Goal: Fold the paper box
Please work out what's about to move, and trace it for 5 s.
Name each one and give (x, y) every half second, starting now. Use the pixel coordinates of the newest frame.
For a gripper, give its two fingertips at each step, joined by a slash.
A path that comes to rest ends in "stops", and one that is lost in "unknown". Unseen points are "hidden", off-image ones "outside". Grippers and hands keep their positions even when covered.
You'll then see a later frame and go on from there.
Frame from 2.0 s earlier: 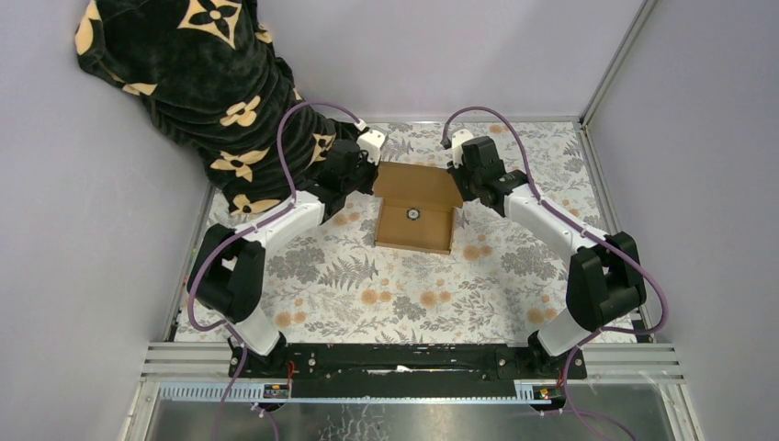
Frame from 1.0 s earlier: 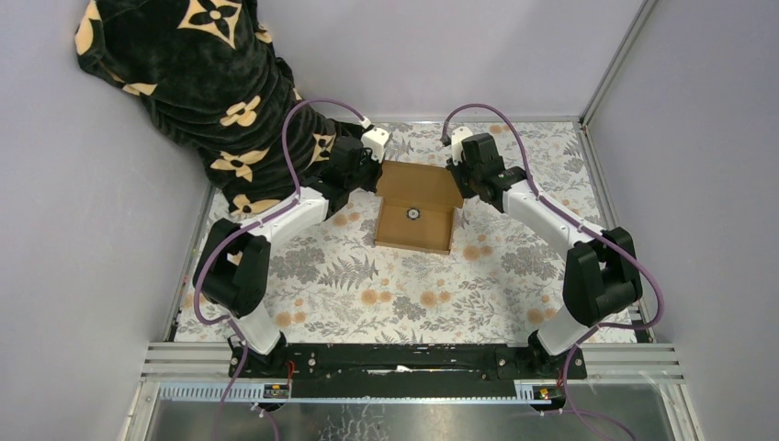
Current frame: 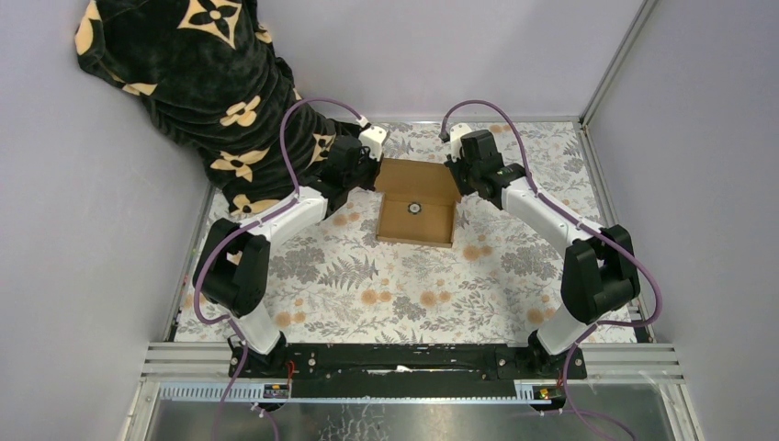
robot's left gripper: (376, 168)/(376, 168) (376, 166)/(376, 166) (377, 163)/(377, 163) (366, 158)/(373, 161) (351, 149)/(365, 155) (360, 159)/(373, 167) (364, 163)/(370, 166) stops

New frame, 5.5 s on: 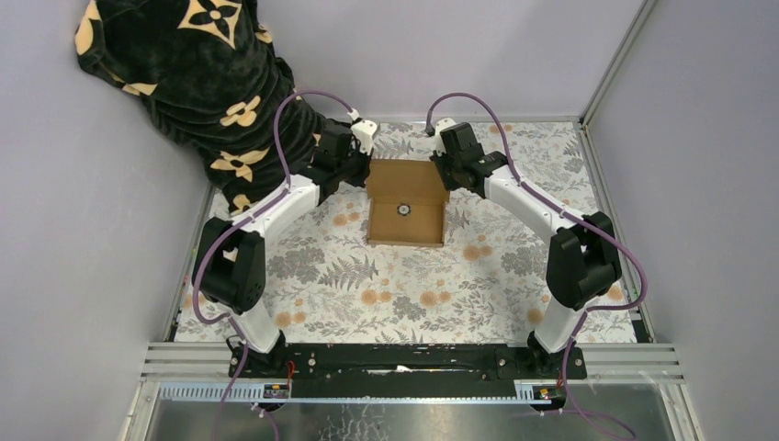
robot's left gripper: (369, 171)/(369, 171) (376, 177)/(376, 177) (380, 179)/(380, 179) (381, 175)/(381, 175) (381, 177)/(381, 177) (380, 181)/(380, 181) (380, 180)/(380, 180) (382, 179)/(382, 179) (385, 177)/(385, 177) (385, 179)/(385, 179) (386, 192)/(386, 192)

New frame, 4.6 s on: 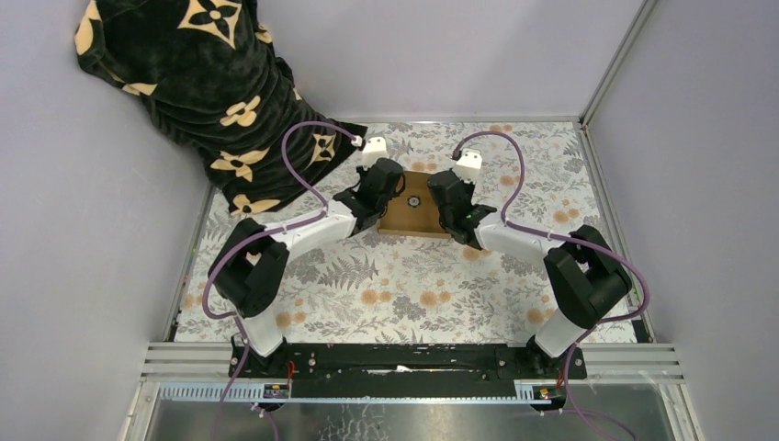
brown cardboard box: (416, 203) (415, 206) (406, 214) (397, 222) (394, 224) (395, 223) (395, 221) (398, 220) stops
robot's left gripper: (385, 180)/(385, 180) (386, 195)/(386, 195) (398, 212)/(398, 212) (403, 229)/(403, 229) (401, 244)/(404, 244) (392, 252)/(396, 253) (385, 227)/(394, 227) (382, 214)/(389, 214) (388, 215)/(395, 215) (390, 216)/(397, 216) (394, 218)/(400, 218)
robot's right gripper: (453, 188)/(453, 188) (454, 195)/(454, 195) (441, 205)/(441, 205) (432, 217)/(432, 217) (430, 218)/(430, 218) (433, 219)/(433, 219) (434, 220)/(434, 220) (435, 223)/(435, 223) (428, 237)/(445, 234) (439, 250)/(460, 245) (445, 251)/(468, 247)

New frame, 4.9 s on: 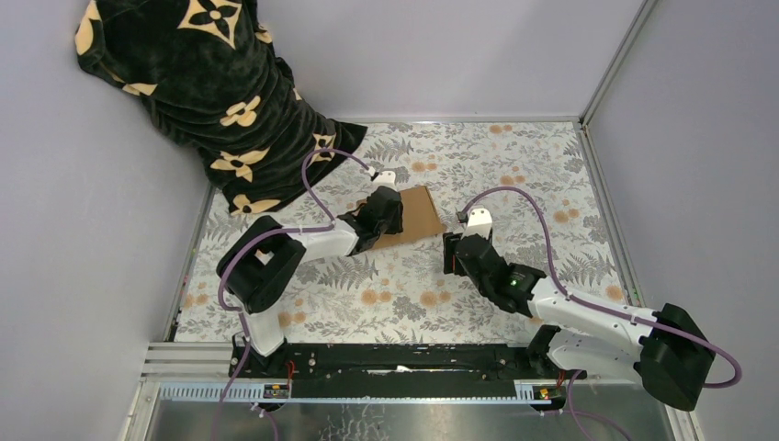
brown cardboard box: (402, 218) (404, 219) (408, 228) (408, 236) stops
robot's left gripper: (393, 217)/(400, 218) (400, 219)/(407, 220) (405, 228)/(412, 229) (401, 236)/(408, 237) (397, 237)/(404, 239) (398, 237)/(406, 239) (397, 219)/(408, 222) (351, 232)/(380, 234) (365, 238)/(366, 238) (375, 243)/(375, 243) (380, 248)/(380, 248)
robot's right gripper: (445, 251)/(468, 247) (448, 246)/(474, 242) (448, 225)/(469, 223) (433, 213)/(451, 210) (434, 228)/(444, 226) (444, 245)/(453, 243) (446, 241)/(459, 238) (438, 245)/(455, 242) (439, 240)/(447, 239) (432, 243)/(437, 242) (430, 247)/(435, 246)

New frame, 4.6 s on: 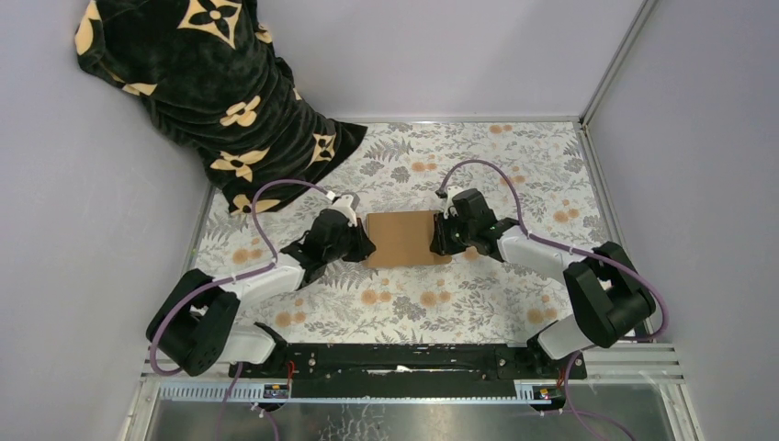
robot's left gripper: (376, 246)/(376, 246) (380, 248)/(380, 248) (368, 228)/(383, 229) (351, 242)/(377, 241) (356, 244)/(380, 244) (361, 245)/(385, 246) stops
robot's right gripper: (431, 248)/(437, 247) (431, 247)/(436, 245) (431, 237)/(445, 234) (431, 243)/(454, 240) (424, 239)/(447, 238) stops

